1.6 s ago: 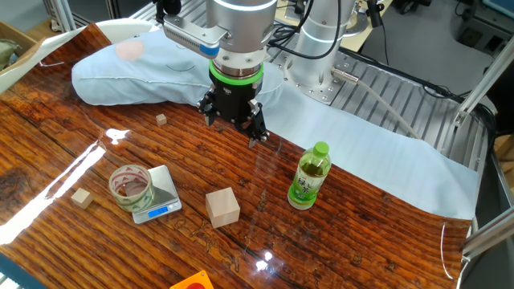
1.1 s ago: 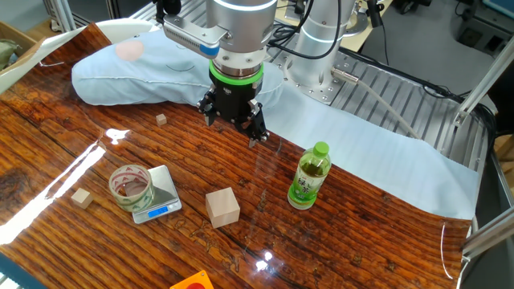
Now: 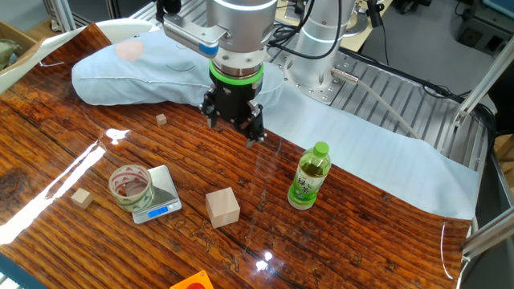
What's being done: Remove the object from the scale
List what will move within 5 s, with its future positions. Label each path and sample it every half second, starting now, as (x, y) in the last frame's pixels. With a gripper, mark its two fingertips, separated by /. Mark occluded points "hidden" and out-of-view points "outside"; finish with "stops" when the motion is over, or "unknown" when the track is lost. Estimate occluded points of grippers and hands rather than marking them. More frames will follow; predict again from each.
robot gripper: (212, 128)/(248, 147) (220, 133)/(240, 144) (227, 139)/(231, 141) (227, 139)/(231, 141) (227, 139)/(231, 141) (227, 139)/(231, 141) (227, 140)/(231, 142) (226, 140)/(230, 142) (215, 144)/(219, 146) (186, 157)/(189, 159) (169, 164)/(173, 167)

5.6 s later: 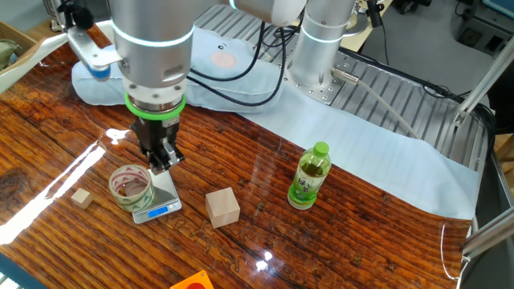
robot gripper: (155, 172)/(158, 174) (153, 166)/(156, 169) (150, 161)/(152, 164) (146, 160)/(148, 162) (148, 158)/(150, 161) (153, 155)/(154, 157) (152, 155)/(153, 157) (136, 162)/(137, 165) (111, 175)/(111, 178) (96, 180)/(97, 183) (99, 177)/(100, 180)

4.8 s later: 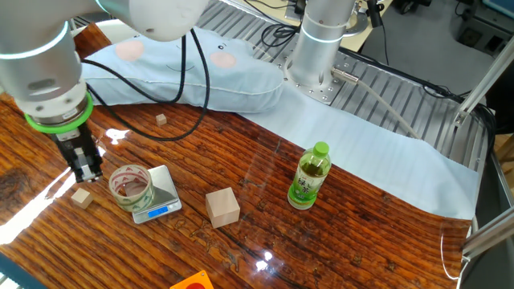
robot gripper: (89, 180)/(90, 182) (113, 173)/(114, 176) (112, 181)/(113, 184) (120, 187)/(121, 189) (126, 185)/(127, 187) (121, 191)/(122, 194) (122, 194)/(123, 196) (124, 195)/(125, 198) (127, 196)/(128, 198) (126, 197)/(127, 199) (128, 200)/(129, 203)

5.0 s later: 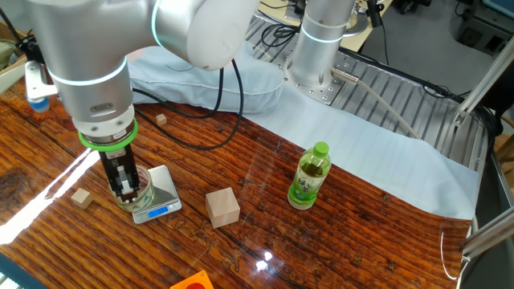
roll of tape: (132, 189) (132, 189) (131, 190) (130, 191) (129, 190) (129, 188) (130, 189) (129, 201) (129, 217) (134, 228) (142, 241)
robot gripper: (128, 200)/(129, 203) (131, 202)/(131, 205) (133, 202)/(133, 207) (135, 197)/(135, 205) (135, 192)/(134, 202) (134, 190)/(133, 201) (133, 191)/(132, 202) (131, 204)/(128, 217) (128, 221)/(126, 235) (129, 234)/(128, 248) (136, 250)/(134, 263)

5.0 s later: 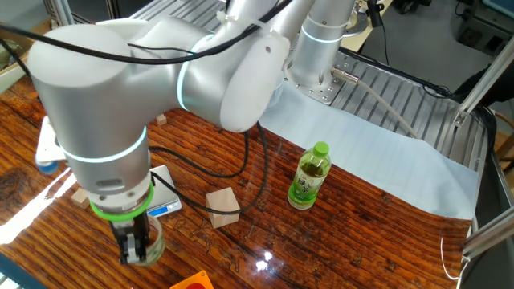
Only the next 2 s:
roll of tape: (142, 241) (142, 253) stops
robot gripper: (136, 250)/(134, 263) (134, 263)/(132, 278) (136, 265)/(134, 280) (133, 268)/(131, 283) (138, 255)/(136, 269)

